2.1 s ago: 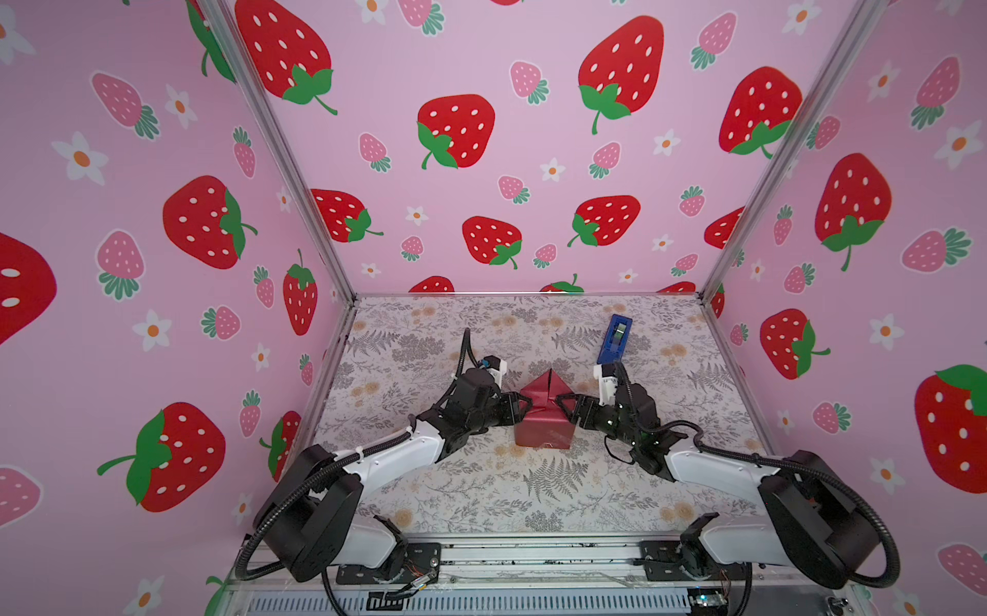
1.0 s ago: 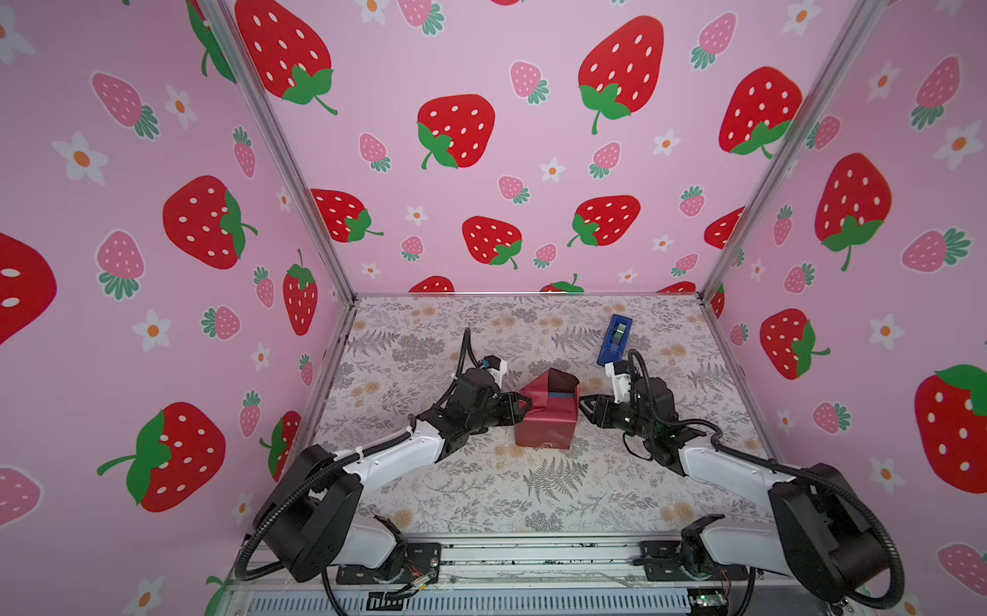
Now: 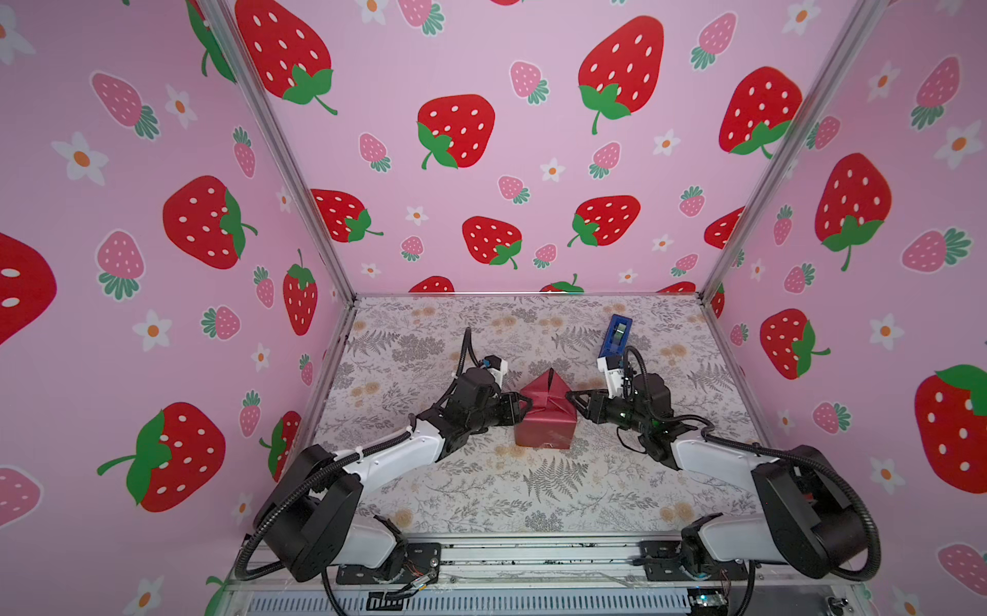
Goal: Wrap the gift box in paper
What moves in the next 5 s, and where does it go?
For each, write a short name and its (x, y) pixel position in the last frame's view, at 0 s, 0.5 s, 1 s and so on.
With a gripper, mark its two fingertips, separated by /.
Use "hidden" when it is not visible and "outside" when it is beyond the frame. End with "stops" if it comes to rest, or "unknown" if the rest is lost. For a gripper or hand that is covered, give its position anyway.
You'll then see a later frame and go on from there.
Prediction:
robot's right gripper: (566, 396)/(573, 395) (558, 393)/(564, 392) (551, 398)/(562, 395) (549, 398)/(561, 396) (550, 398)/(562, 390) (545, 389)/(552, 381) (542, 386)/(545, 380) (541, 384)/(545, 380) (542, 381)/(543, 379) (543, 392)/(543, 392) (545, 405)/(545, 405)

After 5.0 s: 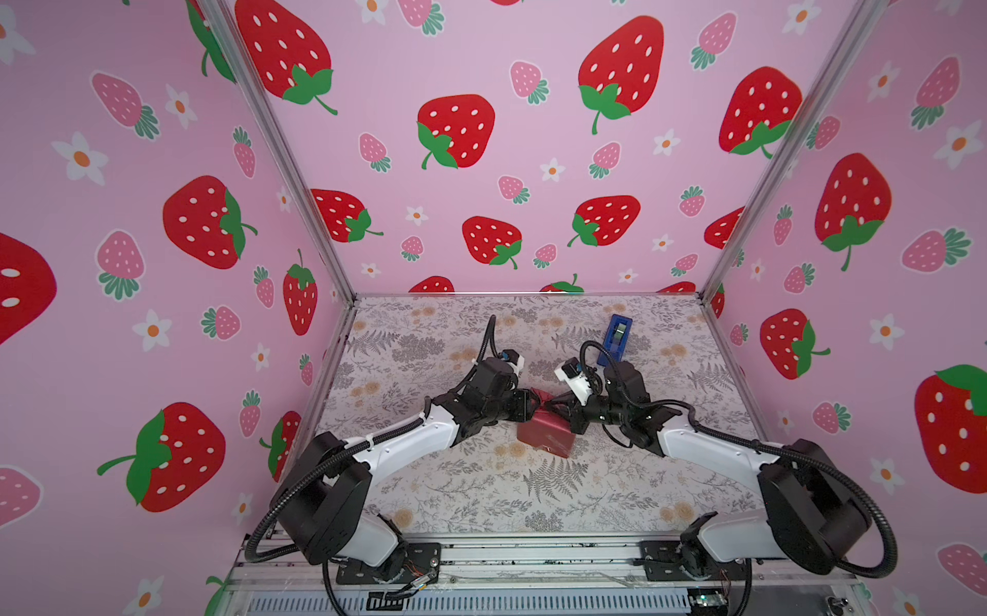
robot's left gripper: (523, 404)/(537, 405) (500, 423)/(515, 424) (525, 448)/(535, 447) (531, 446)/(539, 443) (527, 451)/(535, 447) (510, 431)/(522, 428) (500, 398)/(524, 393) (511, 407)/(533, 404) stops
robot's right gripper: (545, 406)/(545, 406) (540, 412)/(540, 412) (540, 412)/(540, 412) (538, 414)/(538, 414) (537, 417)/(537, 417) (535, 417)/(535, 417) (535, 417)/(535, 417) (535, 417)/(535, 417) (533, 419)/(535, 417) (530, 428)/(535, 421) (529, 432)/(535, 424)

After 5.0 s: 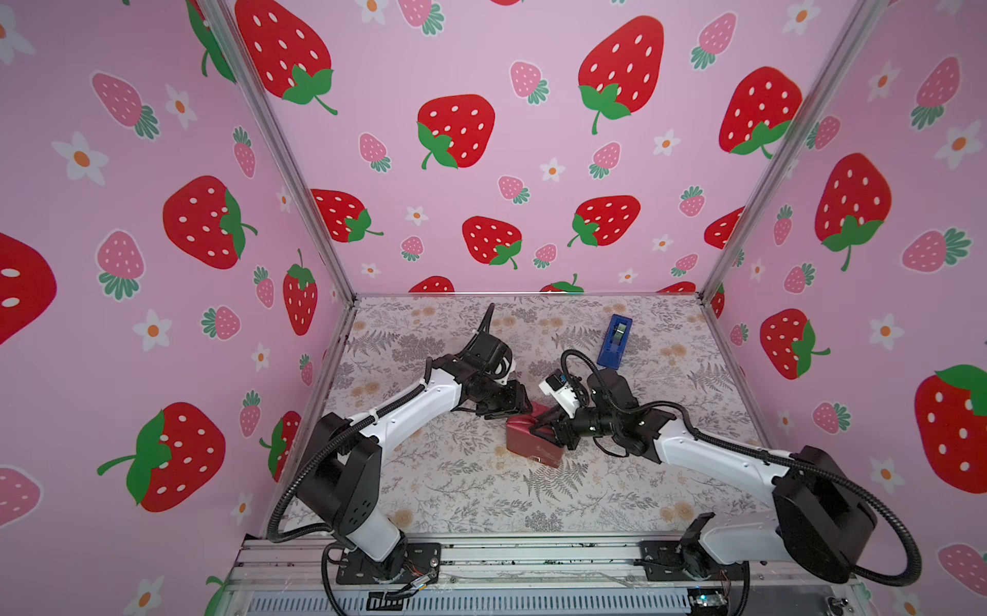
gift box in red wrapping paper: (537, 436) (535, 437) (532, 437) (531, 439) (529, 444) (528, 449) stops
robot's left gripper: (512, 413)/(531, 410) (512, 415)/(530, 412) (507, 394)/(527, 397) (531, 402)/(542, 409) (526, 418)/(534, 426) (519, 426)/(528, 432) (517, 429)/(527, 436) (517, 429)/(527, 436) (512, 434)/(523, 438) stops
robot's right gripper: (529, 432)/(535, 424) (531, 431)/(533, 427) (528, 437)/(531, 433) (528, 438)/(530, 433) (526, 441)/(528, 435) (526, 447)/(531, 436) (540, 434)/(548, 431) (530, 459)/(542, 471) (532, 442)/(545, 458) stops

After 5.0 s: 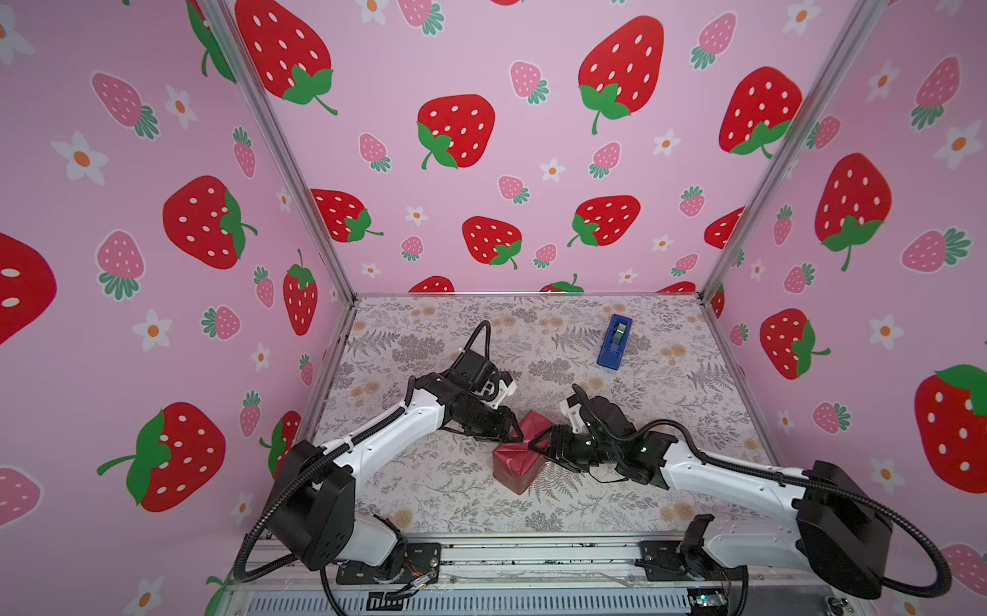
robot's right gripper: (531, 444)/(545, 452) (530, 436)/(537, 440) (531, 433)/(538, 435) (535, 428)/(541, 431) (534, 428)/(541, 431) (541, 422)/(552, 426) (598, 379)/(607, 385) (619, 349)/(626, 357) (617, 341)/(621, 348) (611, 340)/(613, 343) (614, 342)/(614, 342)

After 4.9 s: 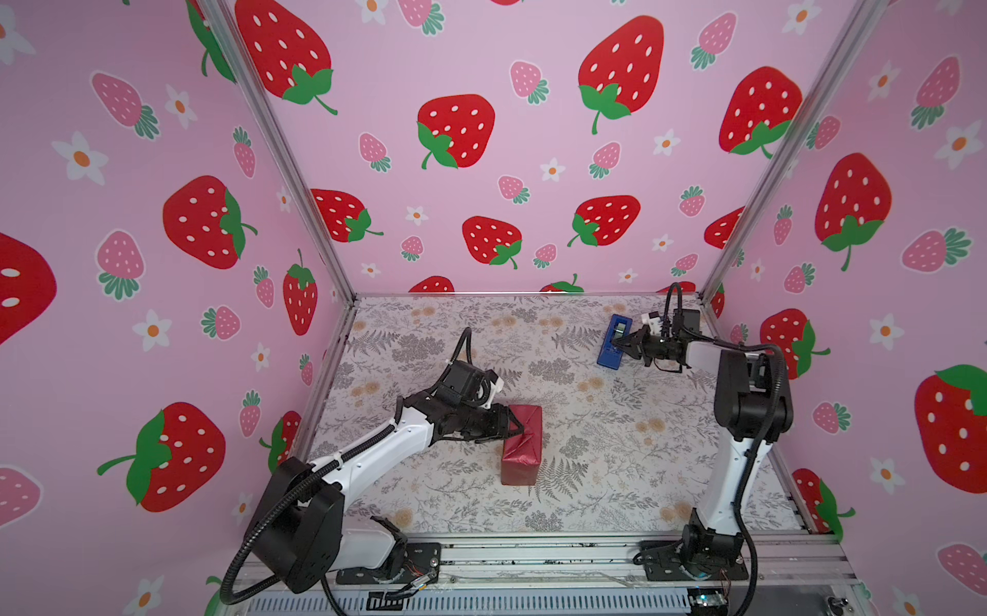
gift box in red wrapping paper: (521, 445) (521, 445) (521, 445) (528, 445) (535, 445) (550, 454) stops
piece of clear tape: (615, 343) (612, 353) (603, 376) (604, 382) (605, 388) (575, 430) (566, 454) stops
robot's left gripper: (506, 435)/(522, 433) (506, 435)/(522, 433) (506, 436)/(521, 433) (507, 435)/(522, 433) (523, 431)/(538, 432) (547, 439)/(560, 445) stops
robot's right gripper: (613, 342)/(613, 342) (610, 352)/(610, 352) (602, 374)/(602, 374) (609, 388)/(609, 388) (603, 384)/(603, 384) (568, 426)/(568, 426) (558, 449)/(558, 449) (564, 429)/(564, 429) (557, 435)/(557, 435) (559, 453)/(559, 453) (562, 455)/(562, 455)

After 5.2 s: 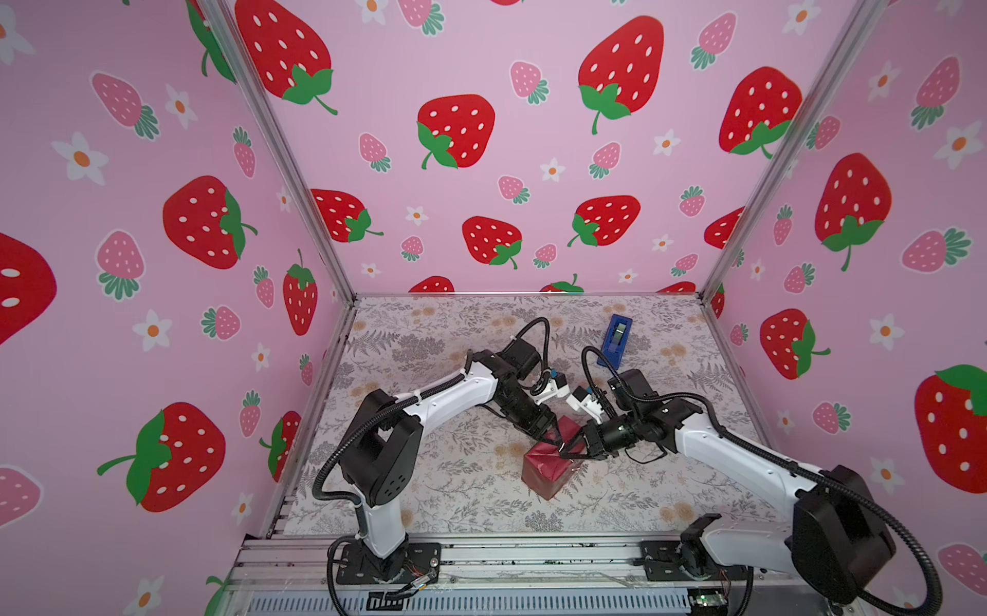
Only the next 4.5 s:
robot's left gripper: (548, 439)/(559, 446) (516, 414)/(531, 421) (535, 421)/(548, 428) (552, 420)/(559, 423) (557, 427)/(563, 430) (555, 426)/(566, 431) (546, 426)/(559, 432) (550, 434)/(562, 440) stops
robot's right gripper: (562, 456)/(562, 456) (562, 458)/(562, 458) (562, 458)/(562, 458) (562, 459)/(562, 459) (563, 459)/(563, 459) (562, 458)/(562, 458) (563, 459)/(563, 459) (563, 459)/(563, 459) (567, 461)/(569, 461) (582, 465)/(585, 466)

